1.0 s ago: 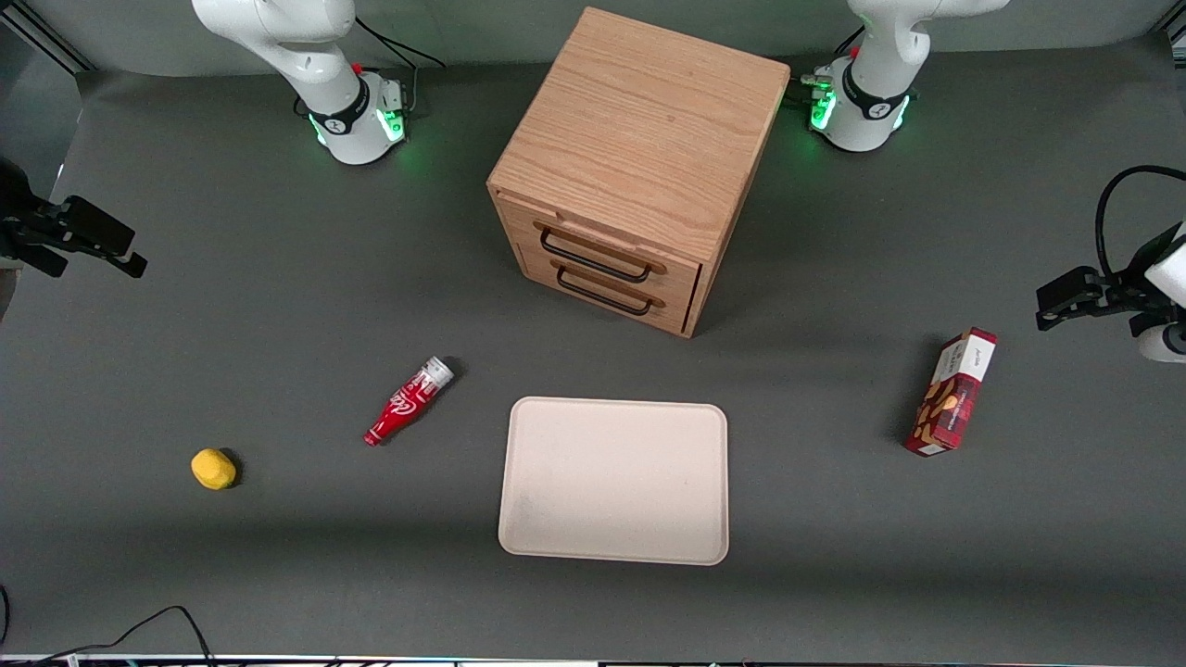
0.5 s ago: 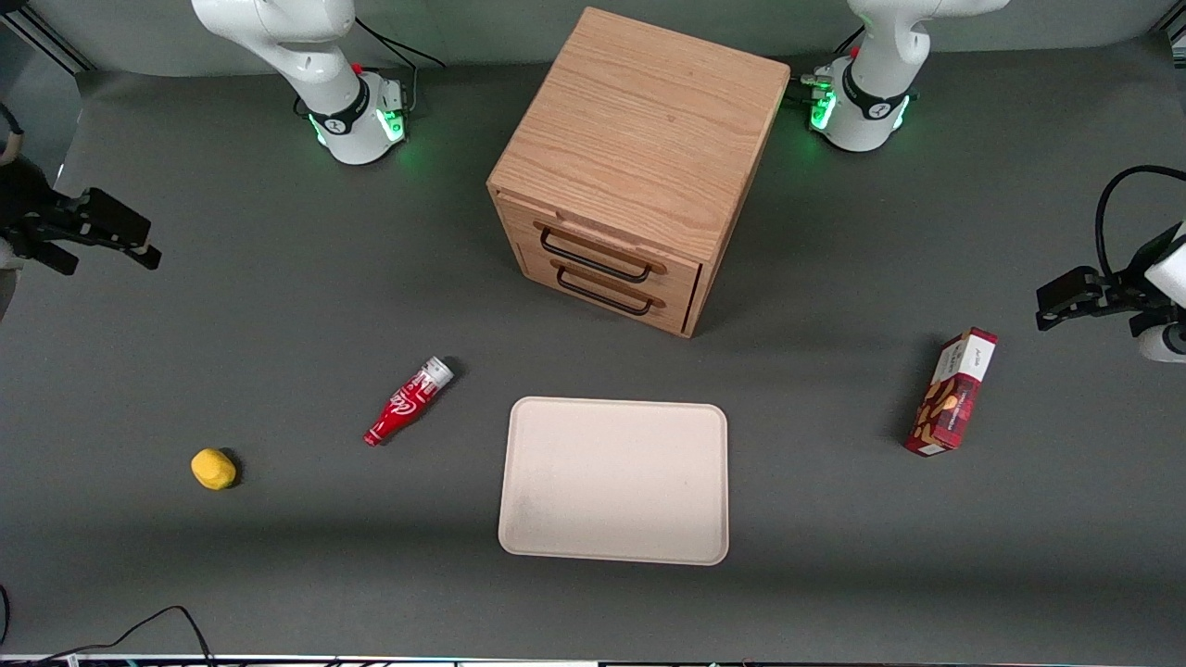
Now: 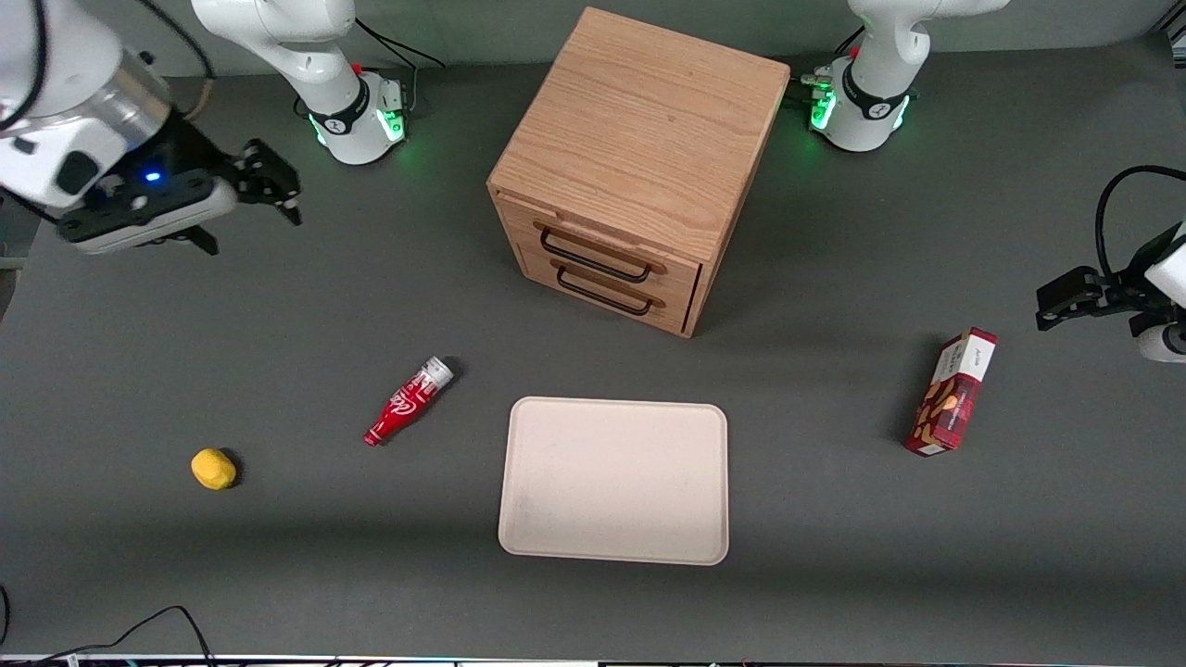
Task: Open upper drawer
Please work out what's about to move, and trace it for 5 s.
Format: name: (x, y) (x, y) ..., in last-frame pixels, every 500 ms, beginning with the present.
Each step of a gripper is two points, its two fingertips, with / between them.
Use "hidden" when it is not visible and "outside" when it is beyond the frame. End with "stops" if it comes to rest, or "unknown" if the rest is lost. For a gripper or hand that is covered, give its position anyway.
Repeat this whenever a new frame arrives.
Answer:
gripper: (218, 248)/(294, 221) (351, 231)/(417, 190) (443, 275)/(497, 229) (505, 297)/(550, 249) (531, 297)/(571, 249) (549, 289)/(587, 241) (557, 296)/(594, 249) (558, 302)/(594, 254) (552, 310)/(588, 262) (548, 315)/(584, 267) (551, 325)/(586, 277)

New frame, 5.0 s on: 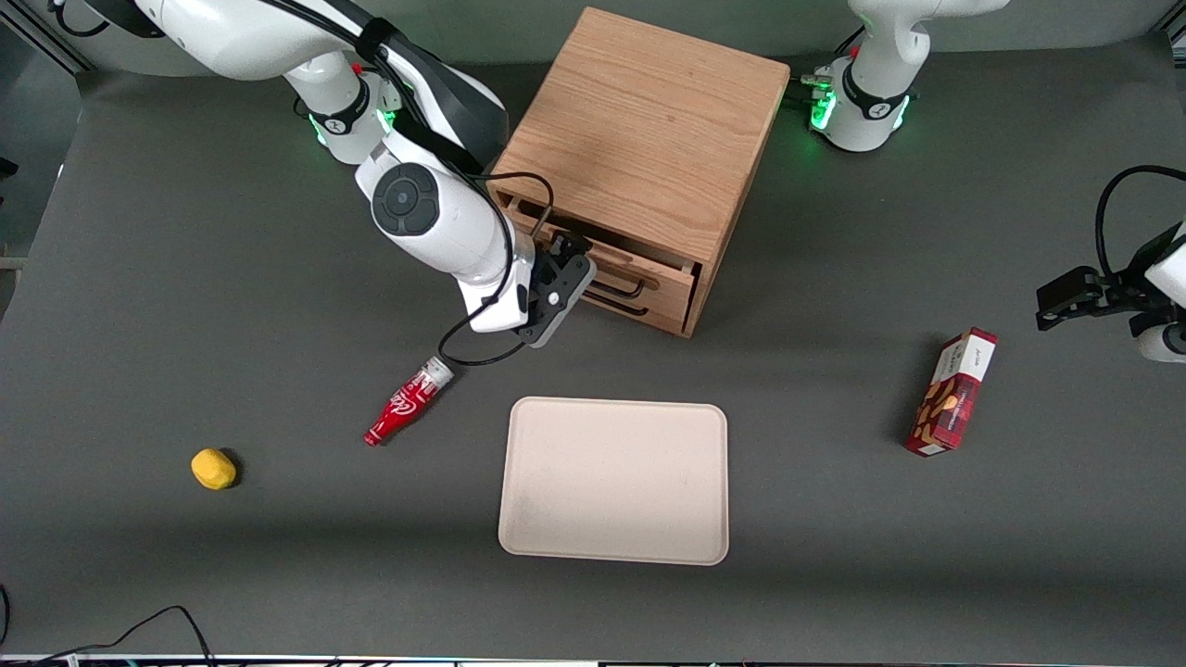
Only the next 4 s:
wooden upper drawer with black handle: (621, 202) (613, 219) (602, 241) (590, 267) (581, 287) (577, 296) stops
gripper: (550, 324)/(586, 276) (545, 343)/(581, 296) (530, 371)/(566, 324) (509, 401)/(547, 354) (489, 423)/(528, 374) (481, 434)/(521, 385) (468, 438)/(508, 389) (430, 406)/(477, 359) (196, 364)/(272, 335)

